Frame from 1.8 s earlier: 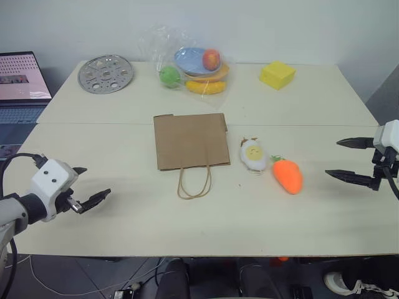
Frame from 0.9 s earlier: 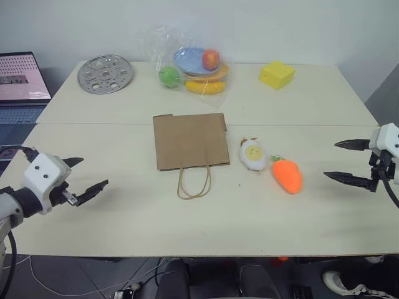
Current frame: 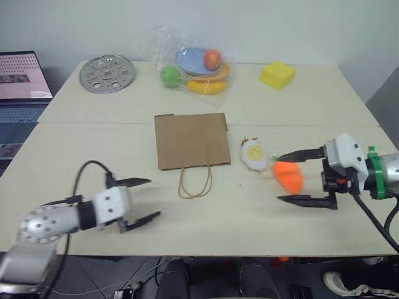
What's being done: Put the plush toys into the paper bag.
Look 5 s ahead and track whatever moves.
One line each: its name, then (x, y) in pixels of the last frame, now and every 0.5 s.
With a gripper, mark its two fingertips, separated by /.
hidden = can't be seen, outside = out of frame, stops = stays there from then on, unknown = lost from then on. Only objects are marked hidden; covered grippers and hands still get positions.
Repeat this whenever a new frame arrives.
brown paper bag: (191, 142) (191, 142) (191, 142) (191, 142) (193, 140) (195, 137) (196, 135) (194, 132) (189, 130) (187, 129) (192, 130)
left gripper: (152, 181)/(161, 212) (172, 174)/(180, 204) (181, 169)/(187, 198) (185, 180)/(186, 188) (189, 166)/(190, 169) (194, 145)/(194, 147) (196, 132)/(197, 135) (183, 92)/(184, 95) (171, 59)/(172, 63) (177, 76)/(178, 79) (188, 97)/(189, 100)
right gripper: (276, 159)/(277, 197) (265, 164)/(266, 203) (261, 167)/(262, 206) (261, 166)/(262, 206) (236, 160)/(233, 191) (204, 153)/(196, 173) (191, 146)/(185, 156) (195, 150)/(192, 158) (195, 154)/(193, 162) (192, 145)/(191, 152) (222, 137)/(215, 156)

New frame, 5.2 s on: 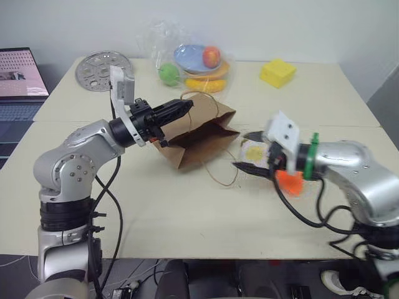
fried egg plush toy: (253, 154) (256, 154) (265, 147) (227, 140) (196, 135) (190, 143) (186, 148) stops
orange carrot plush toy: (287, 175) (287, 175) (290, 177) (288, 176) (288, 176) (291, 177) (287, 175) (289, 171) (247, 145) (223, 141) (212, 139)
right gripper: (243, 136)/(232, 163) (254, 152)/(248, 167) (267, 148)/(265, 155) (234, 137)/(232, 146) (201, 127)/(199, 138) (221, 121)/(212, 150) (287, 164)/(282, 191) (291, 168)/(289, 178) (251, 141)/(251, 152) (238, 143)/(235, 155) (242, 150)/(236, 163)

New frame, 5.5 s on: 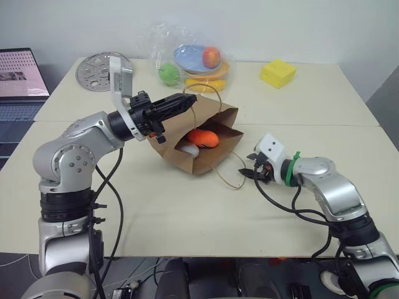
brown paper bag: (196, 134) (198, 134) (221, 135) (228, 133) (229, 134) (228, 134) (231, 134) (231, 134) (238, 143) (246, 153) (255, 160)
fried egg plush toy: (187, 149) (185, 149) hidden (214, 138) (216, 139) (214, 139) (217, 139) (217, 139) hidden hidden hidden
orange carrot plush toy: (201, 138) (202, 136) hidden hidden hidden (237, 126) hidden hidden hidden hidden hidden
left gripper: (196, 96)/(196, 99) (194, 95)/(194, 99) (199, 87)/(200, 89) (209, 85)/(210, 88) (185, 98)/(199, 118) (187, 120)/(201, 140) (193, 130)/(208, 153) (206, 129)/(223, 149) (212, 136)/(223, 150) (219, 143)/(224, 150) (227, 148)/(228, 150)
right gripper: (246, 156)/(238, 171) (237, 159)/(235, 163) (243, 126)/(243, 128) (252, 111)/(252, 113) (283, 105)/(267, 124) (291, 129)/(280, 158) (279, 137)/(271, 167) (273, 140)/(263, 169) (298, 139)/(284, 171) (322, 139)/(305, 172) (335, 141)/(316, 176)

